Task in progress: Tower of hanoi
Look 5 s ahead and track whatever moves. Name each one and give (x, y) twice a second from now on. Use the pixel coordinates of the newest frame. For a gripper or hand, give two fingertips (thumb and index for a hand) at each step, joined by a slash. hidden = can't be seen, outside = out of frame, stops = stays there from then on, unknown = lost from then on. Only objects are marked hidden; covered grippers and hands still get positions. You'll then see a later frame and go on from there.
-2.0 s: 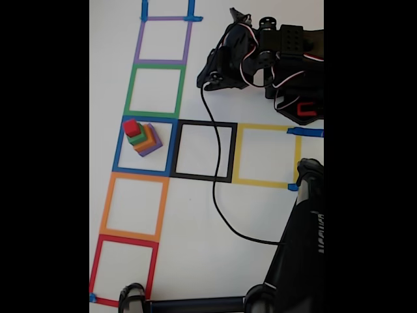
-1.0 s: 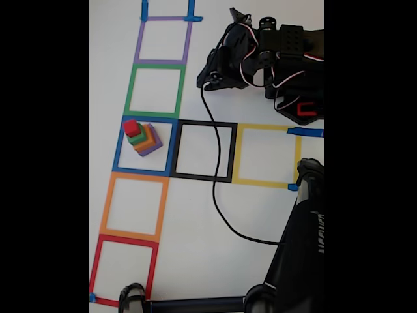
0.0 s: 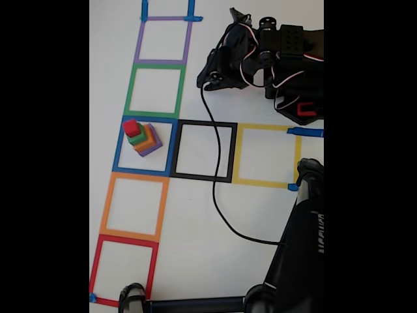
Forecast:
small red cube: (132, 128) (132, 128) (132, 127) (134, 126) (134, 127) (134, 127) (134, 128) (134, 128) (134, 128) (135, 127) (131, 61)
green cube: (136, 134) (136, 134) (137, 133) (138, 133) (138, 133) (138, 133) (138, 134) (138, 133) (139, 133) (139, 131) (135, 68)
orange cube: (143, 138) (143, 138) (143, 137) (143, 137) (143, 137) (143, 137) (143, 138) (143, 137) (143, 137) (143, 135) (139, 74)
large purple cube: (148, 140) (148, 140) (148, 140) (148, 140) (148, 140) (148, 140) (148, 140) (148, 140) (148, 140) (148, 139) (142, 80)
human hand: outside outside (162, 127)/(125, 146) (157, 132)/(134, 146) (155, 131)/(133, 145) (151, 129)/(130, 142) (147, 127)/(128, 139) (144, 124)/(127, 136) (146, 122)/(121, 139) (157, 130)/(130, 142) (156, 75)/(126, 79)

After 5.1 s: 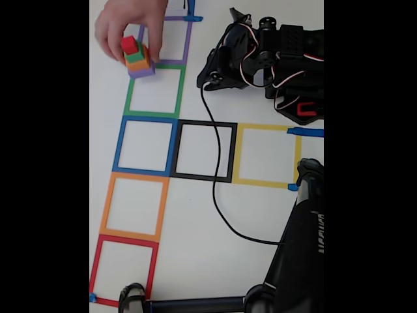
small red cube: (130, 45) (151, 16) stops
green cube: (134, 52) (154, 23) stops
orange cube: (137, 59) (156, 29) stops
large purple cube: (141, 65) (159, 36) stops
human hand: (155, 61)/(125, 63) (173, 34)/(145, 32) (176, 33)/(143, 30) (177, 20)/(129, 17) outside outside outside outside outside outside outside

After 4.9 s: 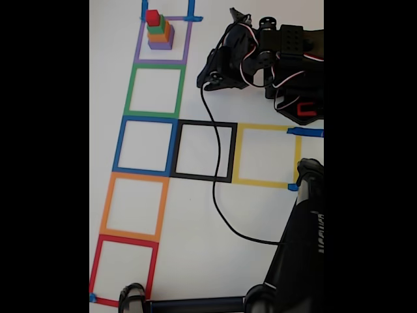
black robot gripper: (198, 82)/(199, 87) (198, 82)/(199, 87) (197, 82)/(198, 87) (196, 82)/(197, 87) (170, 10)/(170, 14) outside (159, 1)/(158, 5) (159, 0)/(151, 14) (158, 0)/(143, 24) (157, 1)/(140, 34) (158, 3)/(142, 39)

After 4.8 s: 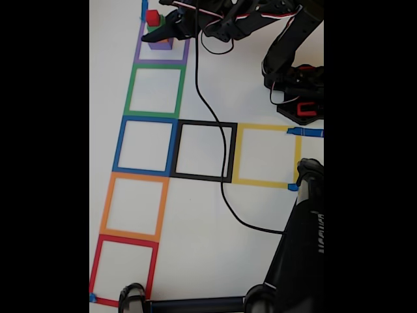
small red cube: (152, 18) (152, 18) (152, 18) (152, 18) (152, 18) (152, 17) hidden hidden hidden (156, 37) (156, 45)
black robot gripper: (160, 2)/(143, 39) (157, 4)/(140, 40) (154, 6)/(138, 40) (154, 8)/(140, 36) (154, 9)/(143, 29) (154, 10)/(146, 24) (155, 7)/(148, 16) (156, 4)/(151, 8) (156, 0)/(154, 0) (158, 21)/(153, 34) (158, 38)/(152, 56)

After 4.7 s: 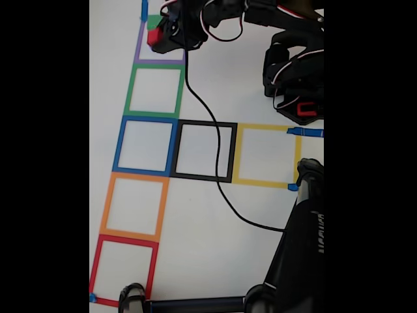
small red cube: (156, 37) (156, 51) (156, 65) (156, 78) (154, 81) (155, 83) stops
black robot gripper: (158, 29)/(152, 48) (157, 43)/(152, 61) (156, 58)/(152, 73) (155, 72)/(152, 85) (153, 74)/(150, 88) (153, 76)/(150, 91) (149, 72)/(146, 92) (146, 59)/(143, 74) (159, 23)/(158, 30) outside outside

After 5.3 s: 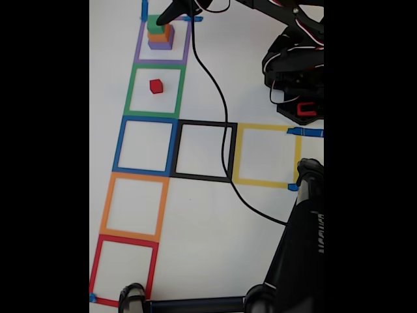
green cube: (156, 24) (156, 24) (156, 24) (156, 24) (156, 24) (154, 25) (151, 21) (148, 17) (147, 13) (155, 11) (172, 32)
black robot gripper: (163, 0)/(158, 23) (155, 0)/(143, 29) (157, 5)/(143, 35) (158, 9)/(144, 41) (160, 14)/(144, 47) (158, 15)/(144, 42) (155, 11)/(142, 35) (152, 8)/(140, 29) (151, 4)/(141, 24) (157, 2)/(153, 26) (171, 21)/(171, 49)

